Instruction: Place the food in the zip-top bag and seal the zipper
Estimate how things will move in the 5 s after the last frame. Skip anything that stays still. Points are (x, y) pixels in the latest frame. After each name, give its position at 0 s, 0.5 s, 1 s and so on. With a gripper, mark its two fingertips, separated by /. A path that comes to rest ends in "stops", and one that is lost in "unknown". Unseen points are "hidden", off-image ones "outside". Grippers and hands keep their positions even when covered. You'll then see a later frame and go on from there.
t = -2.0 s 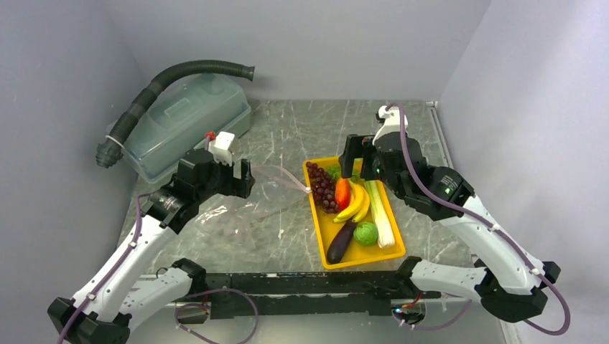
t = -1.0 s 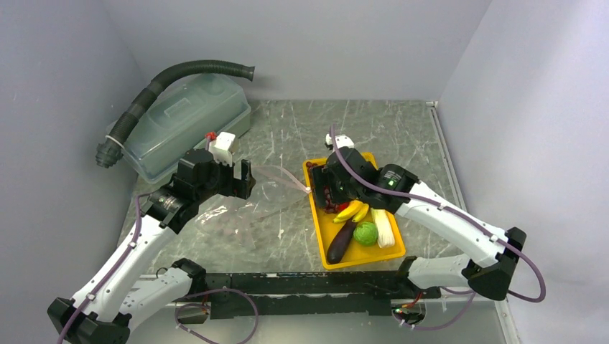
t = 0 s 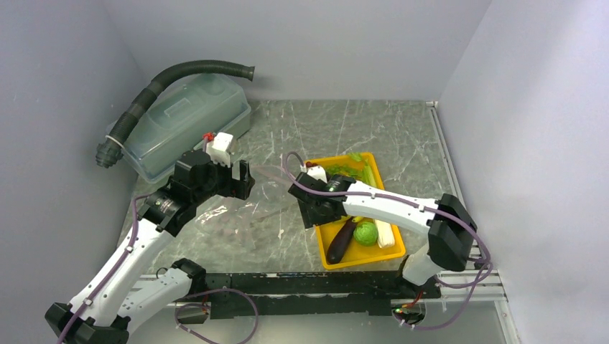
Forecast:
yellow tray: (354, 211) (354, 211) (360, 204) (368, 196) (376, 188) (380, 183) stops
celery bunch: (377, 203) (377, 203) (382, 197) (389, 189) (396, 181) (399, 177) stops
dark purple eggplant: (341, 242) (341, 242) (347, 234) (354, 225) (363, 217) (367, 212) stops
round green vegetable: (365, 233) (365, 233) (371, 226) (378, 218) (386, 211) (390, 204) stops
dark red grapes: (322, 186) (322, 186) (329, 180) (337, 173) (345, 165) stops
yellow bananas: (355, 203) (355, 203) (361, 197) (368, 189) (376, 181) (380, 178) stops
red-orange mango: hidden (343, 193) hidden hidden hidden hidden hidden (368, 166) stops
green grapes: (340, 173) (340, 173) (346, 167) (353, 161) (362, 154) (364, 150) (364, 150) hidden hidden hidden hidden
robot's right gripper: (310, 224)/(327, 219) (313, 227)/(323, 224) (316, 224)/(319, 224) (324, 213)/(327, 213) (339, 199)/(342, 199) (343, 195)/(347, 194) (335, 183)/(349, 180) (311, 169)/(331, 164) (289, 176)/(309, 173) (283, 175)/(299, 174) (281, 174)/(295, 175)

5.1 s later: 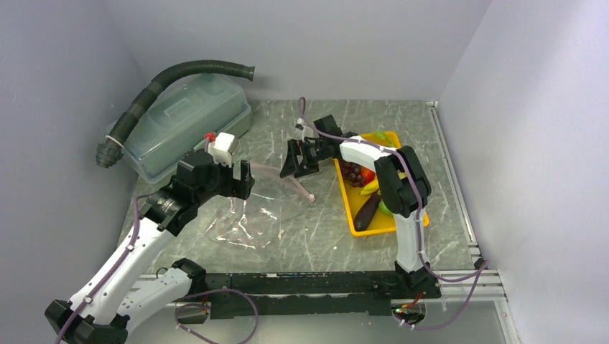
clear zip-top bag: (259, 206) (259, 206) (253, 209) (244, 210) (246, 205) (250, 198) (253, 193) (255, 194) (257, 195) (259, 197) (253, 202)
robot's left gripper: (226, 172)/(253, 180) (226, 172)/(253, 180) (226, 172)/(253, 180) (226, 172)/(253, 180) (226, 172)/(254, 180) (228, 158)/(257, 163) (233, 160)/(262, 161) (232, 167)/(261, 164) (233, 170)/(260, 166) (239, 172)/(255, 169) (245, 176)/(245, 176)
robot's right gripper: (281, 175)/(294, 176) (284, 188)/(295, 189) (288, 187)/(292, 187) (283, 191)/(285, 190) (277, 192)/(277, 192) (276, 183)/(276, 183) (273, 180)/(273, 180) (269, 185)/(269, 185) (263, 187)/(263, 187) (260, 191)/(260, 191) (254, 192)/(255, 191)

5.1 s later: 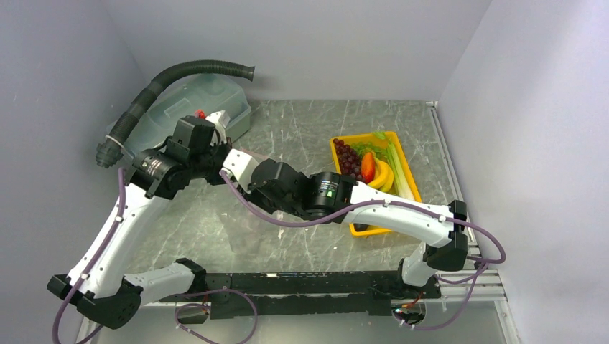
clear zip-top bag: (252, 202) (250, 204) (253, 202) (255, 200) (257, 198) (259, 197) (262, 196) (263, 193) (261, 187) (256, 186) (252, 188)
robot's left gripper: (245, 176)/(245, 176) (243, 177)/(243, 177) (243, 177)/(243, 177) (241, 176)/(241, 176) (237, 177)/(241, 177) (233, 178)/(249, 176) (235, 182)/(252, 179) (235, 189)/(248, 186) (231, 189)/(232, 189) (227, 168)/(227, 168) (231, 165)/(231, 165)
robot's right gripper: (253, 193)/(255, 190) (259, 191)/(272, 172) (261, 174)/(280, 159) (264, 179)/(277, 170) (271, 173)/(272, 173) (272, 168)/(273, 168) (272, 167)/(272, 167) (268, 163)/(268, 163) (275, 159)/(275, 159) (289, 159)/(289, 159) (284, 170)/(284, 170)

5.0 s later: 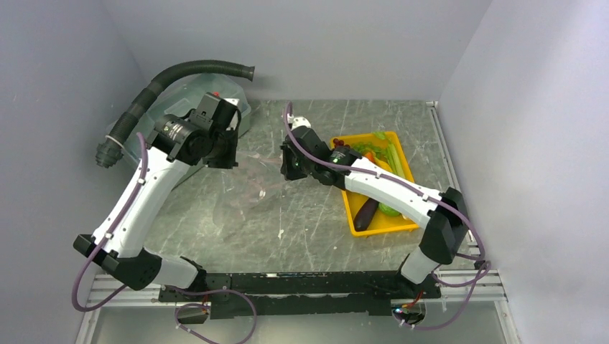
clear zip-top bag: (252, 188) (268, 191) (285, 192) (279, 194) (276, 197) (272, 199) (270, 200) stops
robot's left gripper: (231, 165)/(231, 165) (264, 170)/(264, 170) (284, 179)/(284, 179) (275, 179)/(275, 179) (268, 181)/(268, 181) (268, 182)/(268, 182) (268, 182)/(268, 182) (266, 184)/(266, 184) (269, 185)/(269, 185) stops
robot's right gripper: (283, 170)/(284, 170) (307, 175)/(307, 175) (316, 190)/(316, 190) (302, 187)/(303, 188) (301, 182)/(312, 185) (326, 176)/(345, 178) (363, 166)/(384, 170) (387, 175)/(408, 180) (392, 189)/(411, 194) (394, 186)/(410, 189) (395, 183)/(409, 184)

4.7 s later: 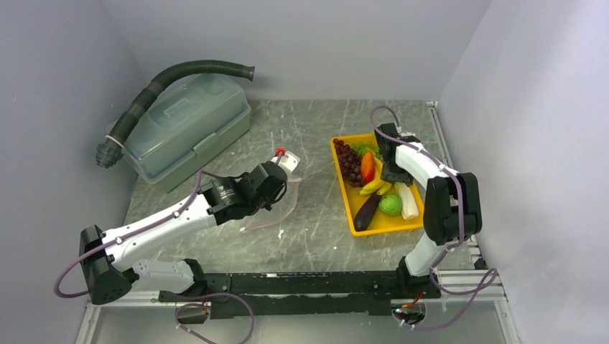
clear zip-top bag: (268, 202) (268, 202) (268, 202) (268, 202) (268, 202) (268, 202) (270, 201) (273, 197) (277, 195) (282, 193) (289, 191)
celery bunch: (399, 177) (398, 177) (397, 177) (395, 175) (395, 169) (394, 158) (388, 144) (374, 133) (357, 132) (345, 133) (334, 129)
robot's left gripper: (268, 190)/(268, 190) (268, 189)/(268, 189) (268, 189)/(268, 189) (267, 189)/(267, 189) (267, 189)/(267, 189) (267, 189)/(267, 189) (267, 190)/(267, 190) (272, 183)/(272, 183) (274, 182)/(274, 182) (282, 176)/(282, 176) (285, 171)/(285, 171)
robot's right gripper: (395, 182)/(409, 185) (394, 183)/(410, 185) (394, 186)/(408, 187) (402, 187)/(402, 187) (399, 179)/(400, 179) (401, 165)/(402, 165) (391, 153)/(392, 154) (373, 144)/(374, 144) (357, 149)/(357, 149) (343, 152)/(344, 152) (326, 147)/(327, 147)

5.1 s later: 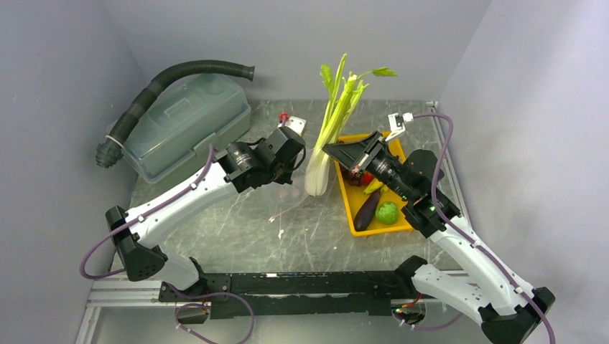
clear zip-top bag: (290, 191) (297, 188) (301, 185) (297, 179) (289, 174) (289, 175) (287, 174) (280, 171) (277, 177) stops
celery bunch: (333, 128) (326, 125) (315, 139) (302, 154) (300, 186) (302, 191) (298, 199) (299, 206) stops
robot's right gripper: (325, 146)/(325, 146) (317, 142)/(318, 142) (307, 160)/(307, 160) (297, 176)/(300, 173) (294, 183)/(304, 170) (301, 187)/(310, 172) (306, 195)/(317, 176) (317, 194)/(330, 175) (305, 193)/(321, 179) (298, 203)/(316, 191) (299, 218)/(315, 208)

